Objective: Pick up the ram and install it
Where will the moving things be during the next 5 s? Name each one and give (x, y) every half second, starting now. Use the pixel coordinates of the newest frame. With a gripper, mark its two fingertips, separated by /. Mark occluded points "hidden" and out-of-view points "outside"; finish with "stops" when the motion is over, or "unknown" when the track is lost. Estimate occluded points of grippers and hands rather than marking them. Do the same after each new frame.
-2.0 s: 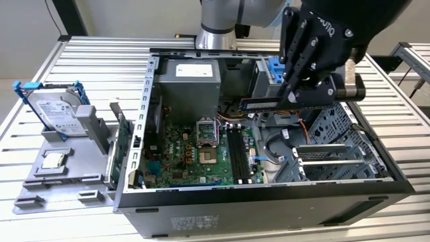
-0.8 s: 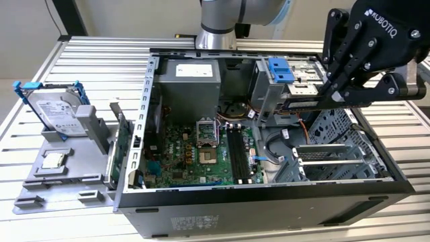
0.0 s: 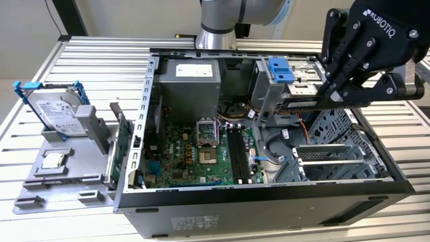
blue RAM stick: (326, 101) (319, 100) (313, 97) (306, 94) (301, 91) (296, 88) (292, 86) (289, 82) (286, 78) (284, 74) (283, 73)
gripper: (321, 104)/(321, 104) (314, 103)/(314, 103) (306, 99)/(306, 99) (299, 96)/(299, 96) (294, 92)/(294, 92) (289, 90)/(289, 90) (286, 87)/(286, 87) (282, 85)/(282, 85) (278, 78)/(278, 78) (276, 75)/(276, 75) (276, 74)/(276, 74)

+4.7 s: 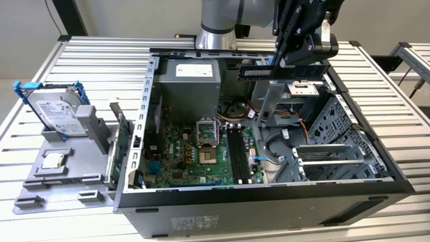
blue RAM stick: (283, 73) (282, 73) (282, 74) (281, 74) (281, 75) (279, 74) (278, 74) (276, 74) (275, 73) stops
gripper: (276, 74)/(276, 74) (276, 74)/(276, 74) (276, 74)/(276, 74) (276, 74)/(276, 74) (275, 76)/(275, 76) (272, 78)/(272, 78) (270, 77)/(270, 77) (269, 76)/(269, 76) (266, 74)/(266, 74) stops

